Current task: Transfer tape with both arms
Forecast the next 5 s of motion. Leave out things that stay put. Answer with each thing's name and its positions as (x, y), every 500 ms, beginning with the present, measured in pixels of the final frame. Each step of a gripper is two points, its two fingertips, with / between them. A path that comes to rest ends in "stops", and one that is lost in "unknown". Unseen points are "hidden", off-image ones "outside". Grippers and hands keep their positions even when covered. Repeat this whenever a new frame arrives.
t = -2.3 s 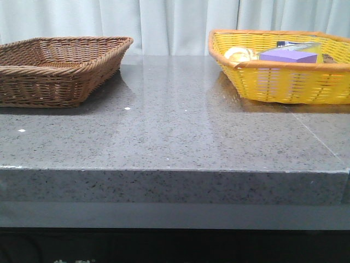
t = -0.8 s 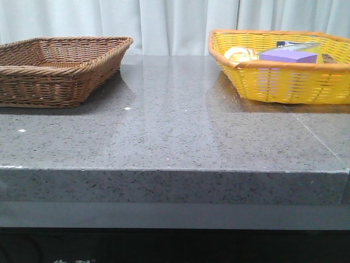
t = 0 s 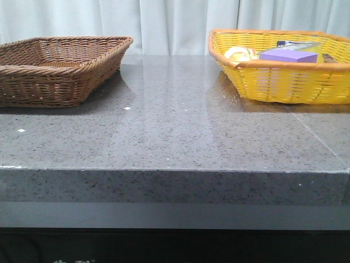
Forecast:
yellow tape roll: (290, 59) (290, 59) (290, 59) (290, 59) (290, 59) (290, 59) (290, 59) hidden (165, 76) (160, 94) (155, 114)
robot's right gripper: outside outside outside outside (292, 36)/(324, 40) (298, 45)/(324, 47) (306, 45)/(318, 46) outside (205, 7)/(219, 9) (177, 77)/(191, 77) (173, 61)/(192, 63)

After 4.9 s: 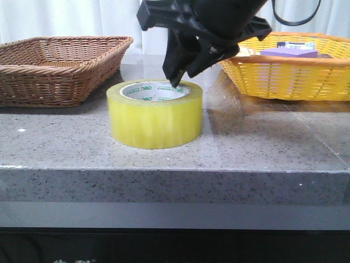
yellow tape roll: (155, 114) (155, 114) (155, 114) (155, 114) (155, 114) (155, 114) (155, 114) (155, 114) (155, 118) (182, 84) (135, 6)
robot's left gripper: outside outside outside outside outside (6, 27)/(52, 15) (93, 85)/(137, 80) (106, 108)/(148, 106) (121, 105)/(134, 104) (141, 76)/(153, 75) outside
robot's right gripper: (173, 70)/(192, 70) outside outside outside stops

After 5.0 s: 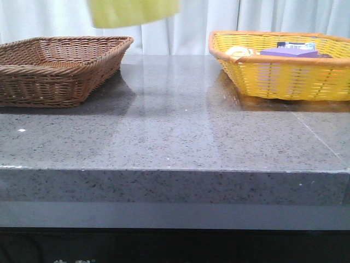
yellow tape roll: (133, 3) (46, 9) (47, 28) (47, 47) (48, 66) stops
robot's left gripper: outside (13, 2)/(24, 1) (15, 46)/(29, 46) (15, 41)/(30, 41) (19, 7)/(19, 7) outside outside stops

